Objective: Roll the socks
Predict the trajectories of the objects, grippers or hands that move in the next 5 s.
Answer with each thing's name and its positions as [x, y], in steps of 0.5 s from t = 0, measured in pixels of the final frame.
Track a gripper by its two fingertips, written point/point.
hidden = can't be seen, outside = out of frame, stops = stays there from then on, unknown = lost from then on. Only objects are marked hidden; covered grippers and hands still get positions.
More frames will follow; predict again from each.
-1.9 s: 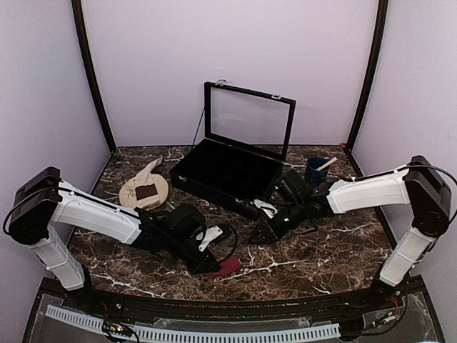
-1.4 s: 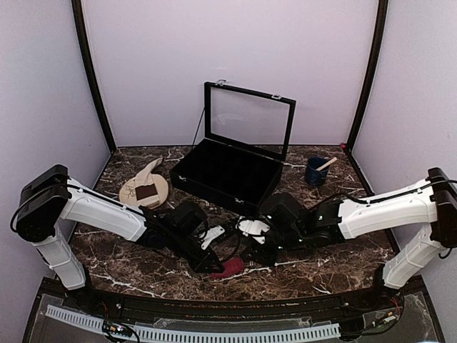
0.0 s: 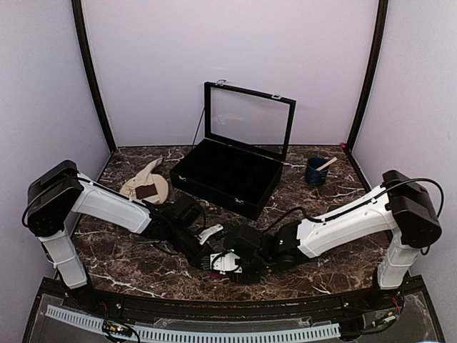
red rolled sock: [221, 270] [219, 270] [216, 270] [215, 268] [216, 265] [216, 226] [216, 185] [225, 163] [248, 175] [246, 188] hidden
robot's left gripper: [219, 271]/[220, 272] [218, 271]/[218, 272] [215, 268]/[218, 271] [203, 262]/[210, 265] [186, 243]/[196, 245] [175, 227]/[186, 228] [169, 224]/[181, 225] [165, 223]/[176, 224] stops
robot's right gripper: [229, 277]/[229, 261] [226, 276]/[226, 266] [225, 275]/[226, 269] [225, 274]/[225, 269] [225, 272]/[227, 268] [228, 261]/[230, 258] [209, 194]/[212, 192] [236, 157]/[240, 155] [254, 185]/[258, 182] [251, 192]/[254, 190] [247, 200]/[250, 198]

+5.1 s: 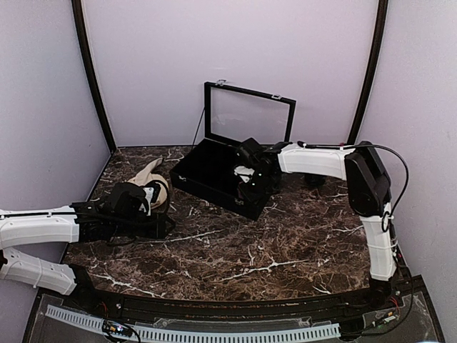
robot's left gripper: [163, 224]/[175, 225] [163, 224]/[175, 225] [164, 223]/[175, 224] [165, 222]/[176, 223] [166, 222]/[178, 223] [167, 221]/[179, 222] [167, 221]/[179, 222] [167, 221]/[179, 222] [167, 221]/[179, 222] [163, 216]/[177, 217] [144, 195]/[161, 193]
robot's right gripper: [246, 201]/[249, 199] [247, 202]/[250, 200] [246, 202]/[252, 199] [244, 200]/[254, 196] [245, 198]/[256, 194] [244, 192]/[254, 188] [247, 190]/[249, 189] [248, 196]/[250, 195] [248, 198]/[250, 197] [246, 192]/[254, 189] [248, 171]/[259, 167]

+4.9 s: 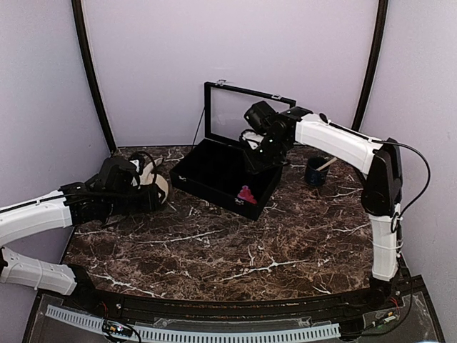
robot's left gripper: [147, 196]/[164, 194] [129, 189]/[148, 184] [130, 197]/[148, 193] [137, 203]/[154, 198] [140, 206]/[155, 200] [142, 207]/[155, 202] [146, 207]/[150, 205] [148, 206]/[149, 206] [143, 207]/[155, 202] [146, 208]/[151, 206] [149, 207]/[149, 207]
robot's right gripper: [248, 172]/[258, 168] [235, 153]/[262, 140] [243, 138]/[267, 133] [240, 144]/[263, 139] [236, 144]/[260, 139] [233, 145]/[255, 139] [229, 144]/[252, 138] [227, 141]/[250, 135] stops

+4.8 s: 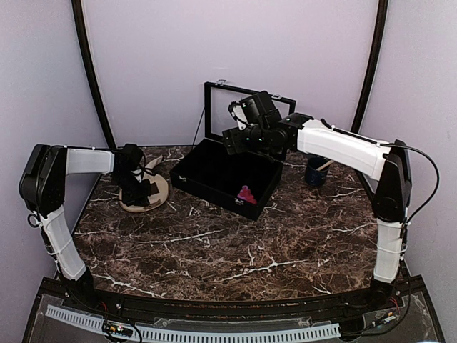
beige and brown sock: [147, 185] [147, 185] [147, 184] [164, 214] [178, 236] [184, 243] [187, 248] stops
robot's left gripper: [149, 207]/[149, 207] [148, 206]/[148, 206] [145, 197]/[146, 197] [166, 234]/[167, 234] [187, 257]/[187, 257] [202, 256]/[214, 256] [157, 220]/[171, 217] [161, 216]/[176, 216] [172, 213]/[182, 214] [175, 214]/[184, 216] [180, 217]/[181, 217]
robot's right gripper: [224, 142]/[247, 135] [224, 140]/[247, 134] [225, 142]/[247, 135] [230, 152]/[252, 145] [225, 162]/[246, 154] [226, 174]/[246, 164] [219, 191]/[238, 181] [214, 216]/[223, 210] [211, 231]/[215, 229] [208, 233]/[212, 231] [209, 239]/[211, 238]

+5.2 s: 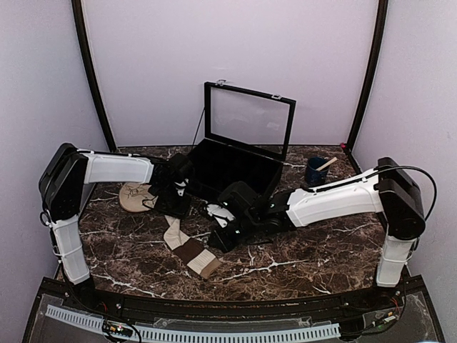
beige and brown sock: [187, 248] [186, 251] [186, 250] [205, 240] [216, 238] stops
robot's left gripper: [180, 217]/[181, 217] [173, 219]/[173, 219] [170, 217]/[171, 217] [186, 209]/[187, 209] [192, 220]/[193, 219] [179, 227]/[183, 225] [175, 218]/[185, 214] [185, 206]/[199, 205] [179, 214]/[194, 214] [183, 214]/[190, 214] [174, 221]/[178, 221]
robot's right gripper: [208, 245]/[210, 243] [204, 267]/[206, 265] [209, 265]/[209, 265] [235, 249]/[235, 249] [248, 246]/[248, 246] stops

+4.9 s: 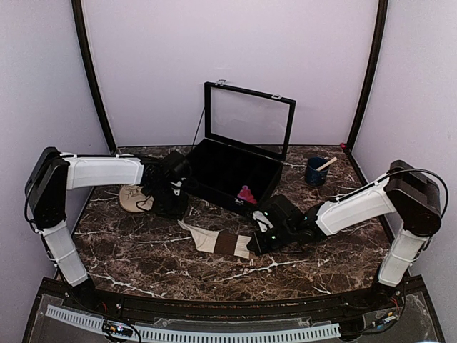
beige and brown sock: [218, 241] [213, 242] [215, 244] [221, 245] [232, 247] [241, 249] stops
robot's left gripper: [179, 218]/[182, 219] [162, 235]/[172, 235] [162, 234]/[174, 233] [166, 229]/[178, 229] [171, 222]/[184, 222] [169, 208]/[184, 207] [168, 192]/[182, 191] [170, 177]/[185, 180] [176, 179]/[195, 183] [176, 194]/[196, 199] [183, 206]/[198, 212]
robot's right gripper: [250, 249]/[250, 249] [250, 250]/[250, 250] [252, 253]/[252, 253] [257, 258]/[257, 258] [266, 262]/[270, 260] [270, 260]/[278, 256] [260, 238]/[272, 236] [267, 212]/[296, 214] [297, 204]/[316, 210] [278, 255]/[298, 259] [275, 265]/[291, 269]

